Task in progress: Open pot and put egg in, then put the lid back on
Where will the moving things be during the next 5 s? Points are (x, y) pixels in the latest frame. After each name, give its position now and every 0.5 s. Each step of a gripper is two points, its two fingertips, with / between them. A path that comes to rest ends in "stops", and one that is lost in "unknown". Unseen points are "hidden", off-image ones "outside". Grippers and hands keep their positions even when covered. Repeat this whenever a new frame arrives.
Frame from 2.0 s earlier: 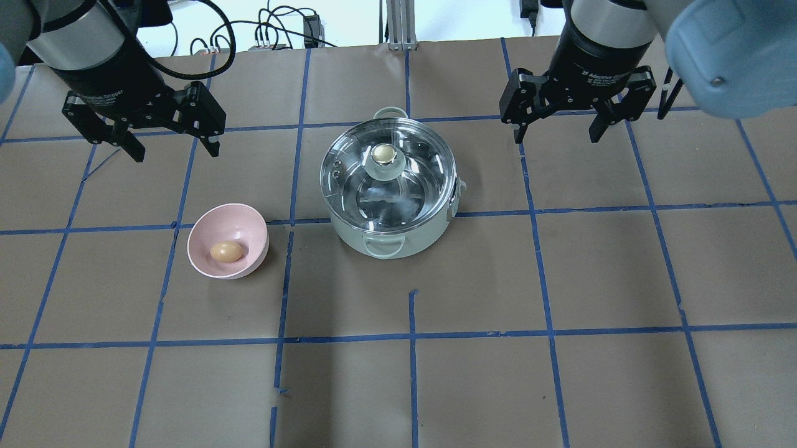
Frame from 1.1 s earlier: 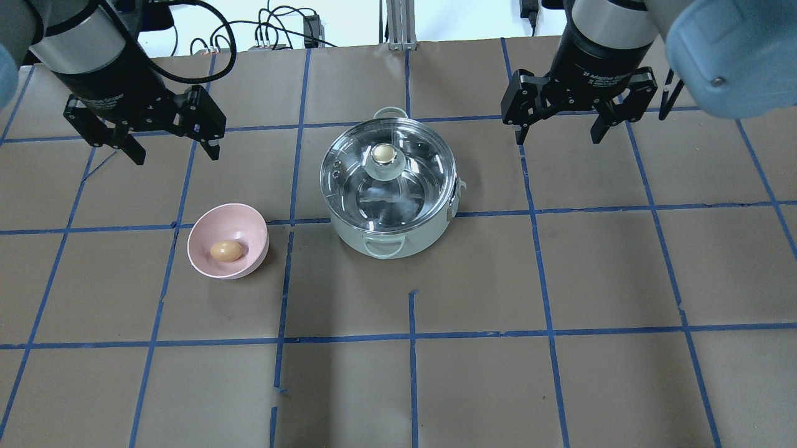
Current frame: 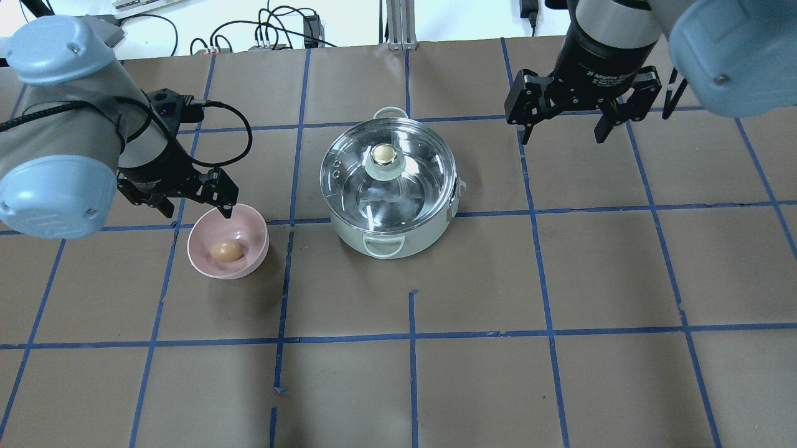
robot's left gripper: (176, 216)/(228, 216) (189, 226)/(237, 230) (201, 222)/(244, 233) (206, 220)/(243, 238) (212, 230)/(243, 253) (215, 231)/(244, 256) (219, 227)/(243, 256) (224, 228)/(243, 260) stops

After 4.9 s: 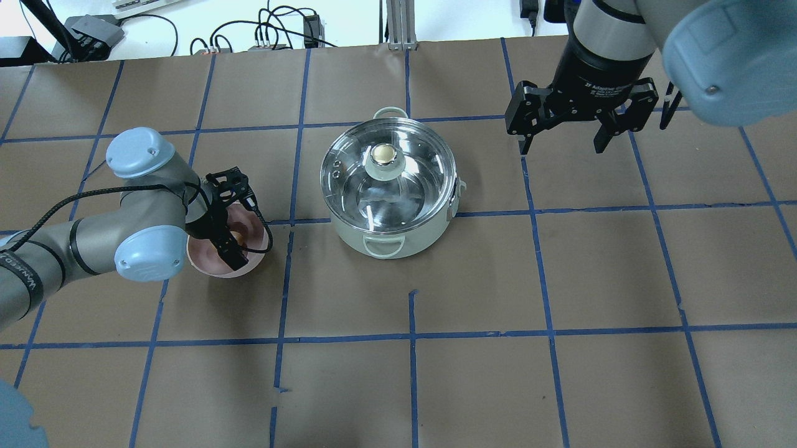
brown egg: (230, 243) (230, 245) (226, 256) (226, 254) (227, 253) (224, 245) (221, 217) (230, 195) (240, 185) (248, 180) (247, 179)
robot's left gripper: (226, 232)/(244, 263) (226, 235)/(244, 265) (231, 242)/(243, 262) (234, 245)/(243, 260) (232, 239)/(242, 255) (221, 228)/(233, 243) (213, 208)/(227, 222) (233, 183)/(252, 194) (236, 177)/(261, 184) (245, 174)/(271, 177) (244, 172)/(270, 175)
robot's right gripper: (526, 148)/(595, 146) (527, 148)/(596, 146) (527, 148)/(595, 147) (524, 148)/(593, 147) (522, 147)/(590, 146) (522, 147)/(590, 146) (521, 147)/(589, 146) (521, 148)/(589, 147) (541, 141)/(609, 142) (576, 133)/(645, 135) (577, 133)/(646, 135)

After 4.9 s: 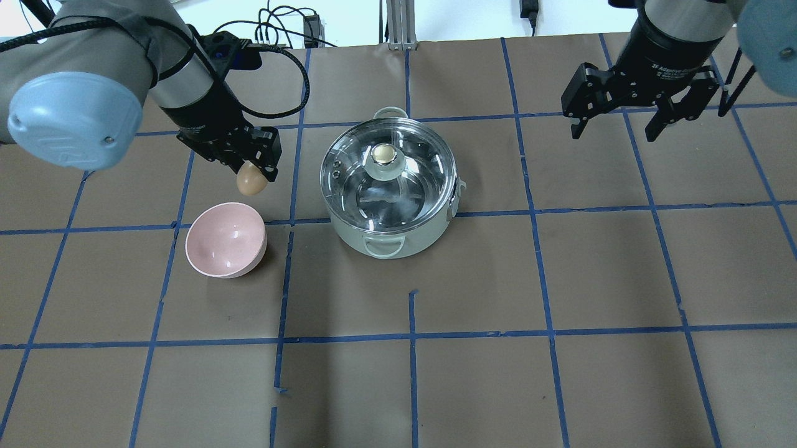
brown egg: (252, 179) (234, 178) (223, 175) (214, 172) (214, 172) (214, 172) (214, 172) (214, 172) (214, 172) (214, 172) (224, 173)
glass pot lid with knob: (387, 175) (387, 175) (387, 175) (387, 175) (387, 175) (387, 175) (387, 175) (387, 175) (388, 175) (390, 171) (432, 150)
robot's left gripper: (246, 173)/(273, 176) (230, 171)/(257, 175) (214, 166)/(242, 169) (209, 166)/(237, 169) (209, 167)/(238, 170) (209, 167)/(237, 170) (209, 167)/(237, 170) (209, 167)/(238, 170) (209, 167)/(238, 170) (209, 166)/(238, 169) (220, 171)/(248, 173)
robot's right gripper: (577, 132)/(646, 135) (576, 134)/(644, 136) (574, 140)/(642, 143) (543, 127)/(609, 128) (448, 124)/(509, 125) (377, 124)/(433, 130) (357, 133)/(408, 140) (364, 147)/(407, 153) (373, 154)/(399, 157) (375, 143)/(403, 147) (421, 108)/(453, 113)

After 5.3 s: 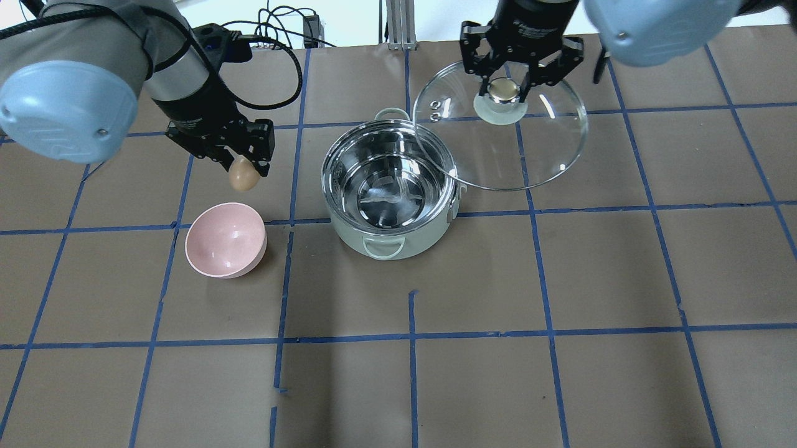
brown egg: (243, 174) (318, 162) (345, 161) (355, 169) (357, 177) stops
glass pot lid with knob: (499, 126) (566, 131) (579, 141) (582, 146) (577, 151) (571, 159) (570, 168) (570, 168) (567, 165) (483, 165) (400, 164)
robot's left gripper: (238, 169)/(266, 170) (310, 156)/(336, 157) (335, 154)/(359, 155) (347, 163)/(370, 166) (347, 170)/(370, 173) (341, 161)/(373, 165) (293, 138)/(341, 138) (221, 142)/(277, 134) (171, 151)/(234, 141) (159, 156)/(225, 147) (155, 152)/(221, 144)
robot's right gripper: (485, 90)/(519, 96) (558, 92)/(595, 98) (566, 106)/(602, 111) (568, 108)/(605, 113) (562, 110)/(600, 116) (557, 124)/(593, 130) (556, 132)/(592, 138) (557, 133)/(593, 138) (551, 128)/(587, 133) (468, 123)/(502, 126) (385, 133)/(415, 136)

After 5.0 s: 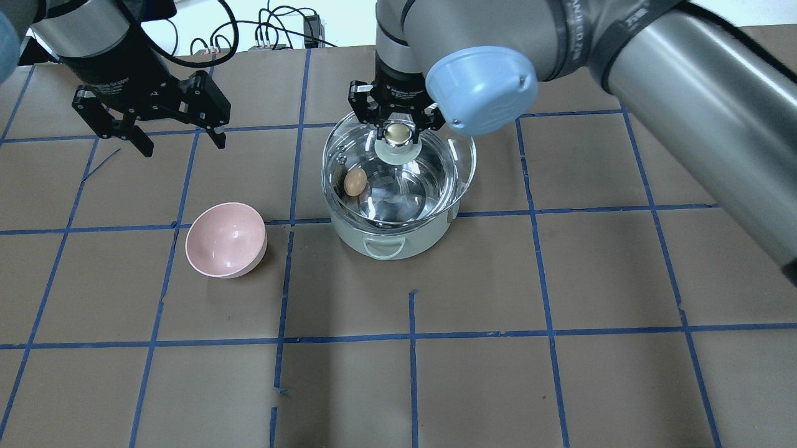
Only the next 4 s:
glass pot lid with knob: (400, 164) (395, 166) (389, 168) (385, 170) stops
robot's right gripper: (385, 133)/(415, 136) (369, 145)/(397, 148) (372, 150)/(399, 152) (371, 144)/(398, 146) (373, 139)/(404, 141) (379, 119)/(418, 123) (458, 74)/(510, 82) (558, 89)/(625, 96) (573, 116)/(640, 119)

